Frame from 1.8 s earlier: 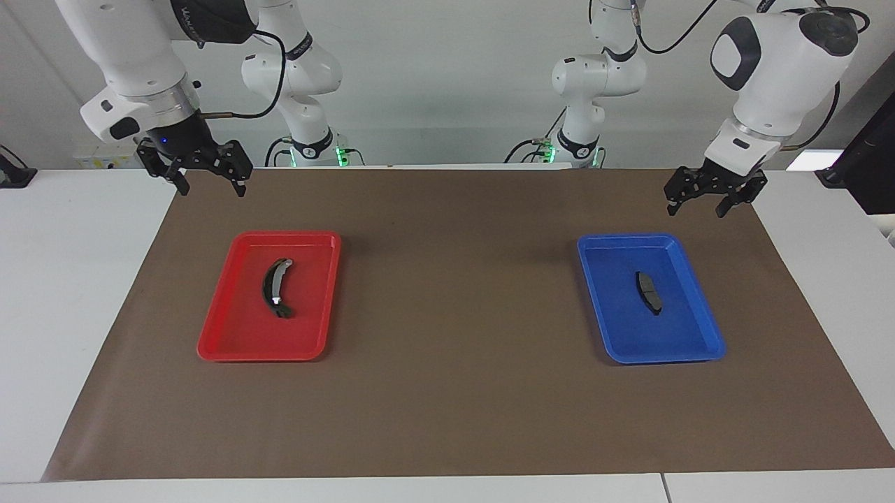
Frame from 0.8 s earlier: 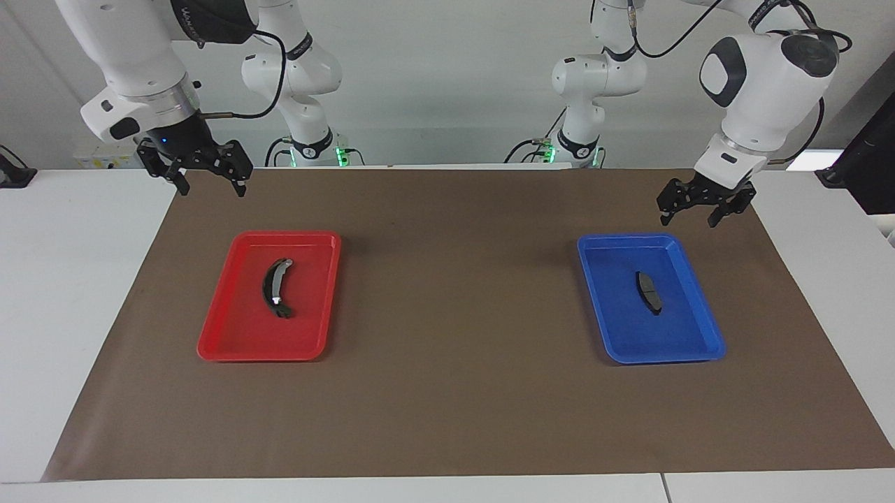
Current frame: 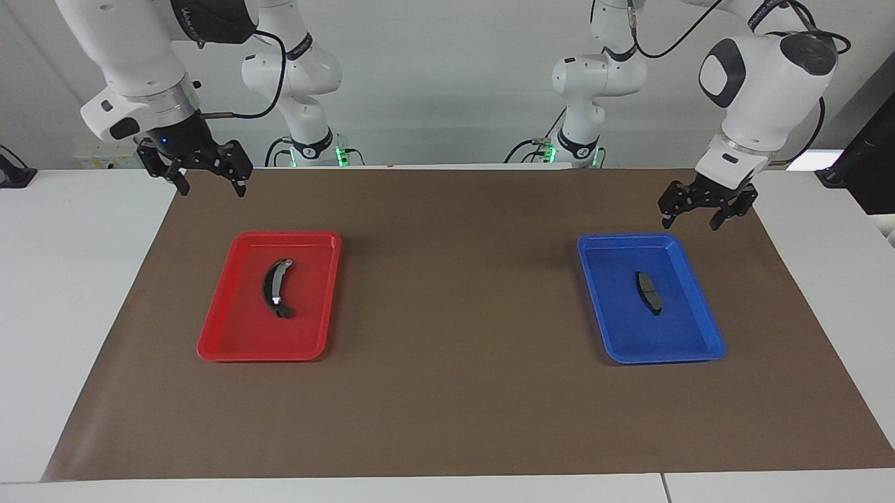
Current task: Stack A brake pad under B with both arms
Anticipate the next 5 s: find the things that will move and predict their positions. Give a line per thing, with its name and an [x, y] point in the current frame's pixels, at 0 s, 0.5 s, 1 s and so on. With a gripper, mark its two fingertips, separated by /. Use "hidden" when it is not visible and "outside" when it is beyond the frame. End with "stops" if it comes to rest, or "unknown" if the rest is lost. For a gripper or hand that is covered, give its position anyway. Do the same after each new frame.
small flat dark brake pad: [649, 292] [649, 292] [649, 292] [652, 291] [656, 290] [594, 285] [502, 280] [478, 292] stops
robot's left gripper: [671, 225]/[716, 225] [663, 267]/[705, 267] [648, 296]/[684, 295] [645, 292]/[667, 292] [652, 291]/[666, 291] [605, 285]/[621, 284] [493, 279]/[508, 278] [471, 294]/[486, 293] [483, 294]/[519, 287] [604, 274]/[646, 273] [670, 235]/[713, 236]
robot's right gripper: [186, 191]/[239, 193] [186, 191]/[239, 193] [186, 191]/[239, 193] [187, 191]/[239, 193] [187, 191]/[239, 193] [192, 197]/[243, 199] [224, 248]/[269, 249] [249, 284]/[289, 282] [248, 287]/[285, 286] [257, 289]/[285, 287] [264, 289]/[281, 288]

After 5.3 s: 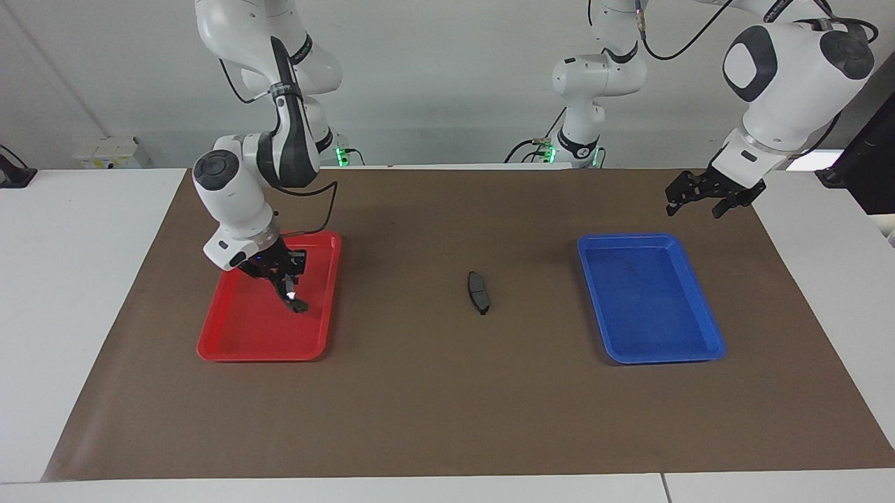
curved black and silver brake shoe: [287, 284] [367, 278] [443, 283] [473, 290] stops
robot's left gripper: [675, 210]/[718, 212] [685, 203]/[728, 204] [688, 204]/[732, 205] [697, 210]/[742, 208] stops
robot's right gripper: [276, 284]/[294, 282] [354, 275]/[372, 272] [429, 284]/[448, 282] [458, 290]/[475, 289] [466, 293]/[483, 291] [463, 294]/[480, 293] [461, 294]/[478, 292] [452, 293]/[488, 290] [386, 291]/[431, 294] [267, 257]/[316, 264] [191, 209]/[241, 217]

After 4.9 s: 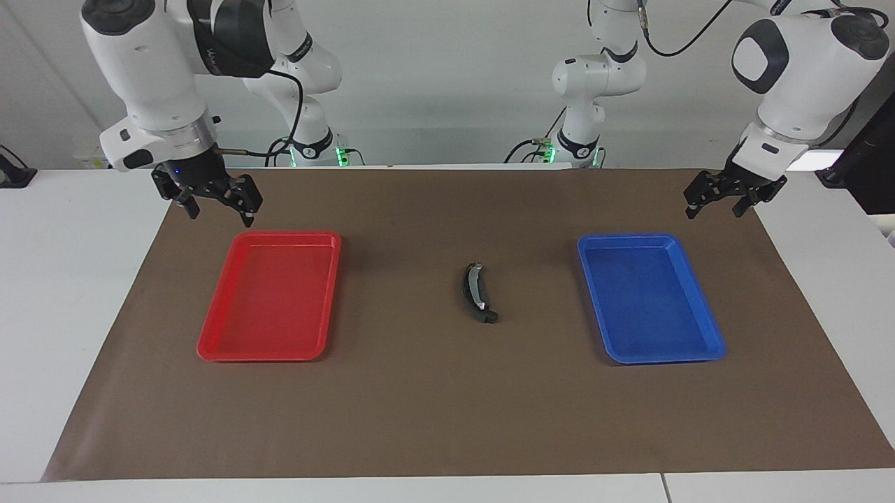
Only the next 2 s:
robot's right gripper: [196, 215]/[247, 223] [183, 197]/[233, 203] [184, 190]/[234, 195] [189, 187]/[239, 192] [189, 180]/[240, 184]

